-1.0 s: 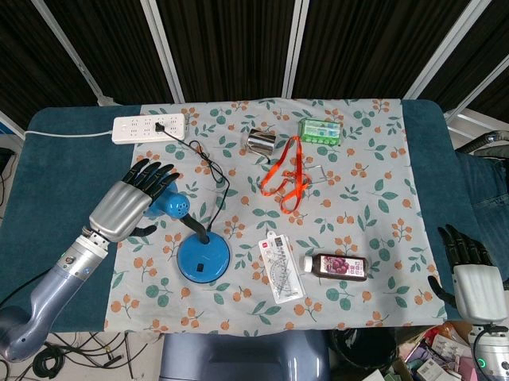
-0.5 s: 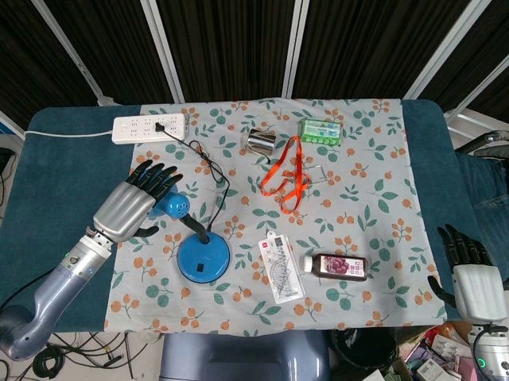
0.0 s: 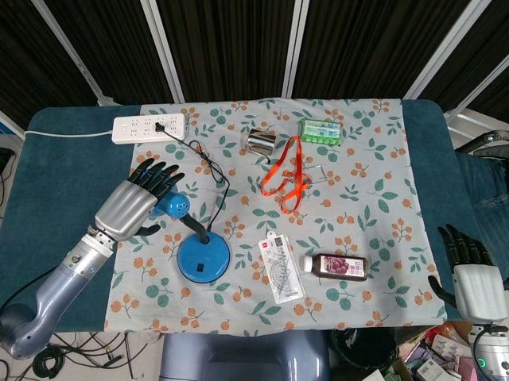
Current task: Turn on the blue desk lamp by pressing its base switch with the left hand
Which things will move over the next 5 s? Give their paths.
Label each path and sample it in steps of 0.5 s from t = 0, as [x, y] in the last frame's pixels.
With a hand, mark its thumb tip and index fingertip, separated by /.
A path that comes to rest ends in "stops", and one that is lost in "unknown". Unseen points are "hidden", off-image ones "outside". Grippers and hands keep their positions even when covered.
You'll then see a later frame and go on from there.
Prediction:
left robot hand: [160, 226]/[184, 175] [159, 225]/[183, 173] [157, 242]/[177, 195] [137, 288]/[162, 249] [144, 282]/[169, 254] [158, 281]/[182, 254] [169, 287]/[194, 262] [176, 291]/[201, 267] stops

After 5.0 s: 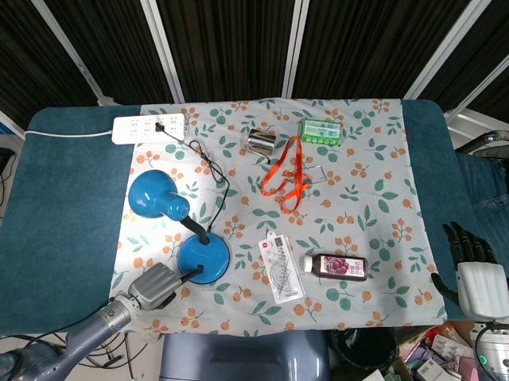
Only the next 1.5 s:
left robot hand: [175, 294]/[200, 271] [175, 292]/[200, 258] [129, 290]/[149, 245] [92, 283]/[101, 233]

